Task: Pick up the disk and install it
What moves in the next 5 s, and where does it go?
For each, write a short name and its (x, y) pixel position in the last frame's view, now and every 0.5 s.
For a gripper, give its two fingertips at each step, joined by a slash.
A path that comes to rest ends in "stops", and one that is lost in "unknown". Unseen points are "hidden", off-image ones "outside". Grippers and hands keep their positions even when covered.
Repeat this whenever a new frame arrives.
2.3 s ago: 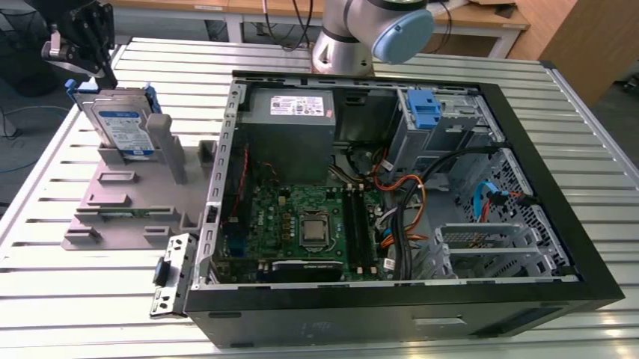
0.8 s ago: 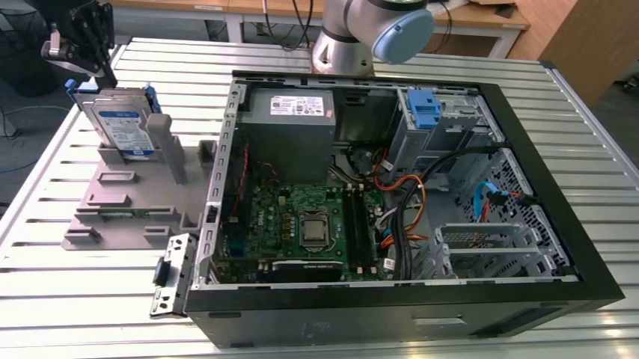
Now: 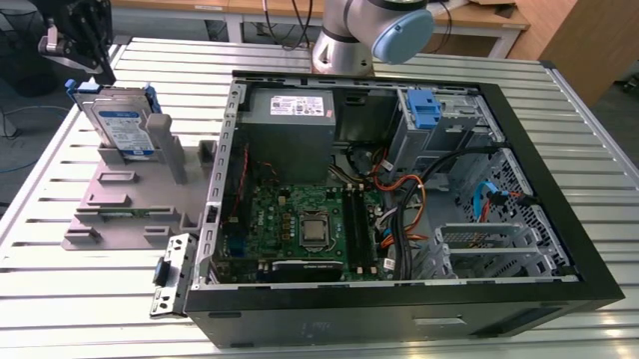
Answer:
black robot gripper: (106, 85)/(109, 82) (107, 86)/(110, 83) (108, 87)/(111, 84) (109, 88)/(112, 85) (109, 88)/(112, 85) (109, 88)/(112, 85) (108, 89)/(112, 84) (105, 92)/(114, 81) (100, 95)/(116, 75) stops

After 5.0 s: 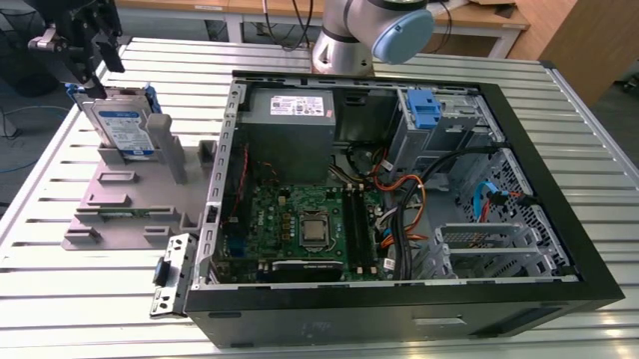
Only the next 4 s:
black robot gripper: (98, 98)/(117, 71) (99, 100)/(118, 74) (101, 104)/(120, 78) (104, 108)/(122, 82) (106, 111)/(123, 85) (108, 114)/(122, 88) stops

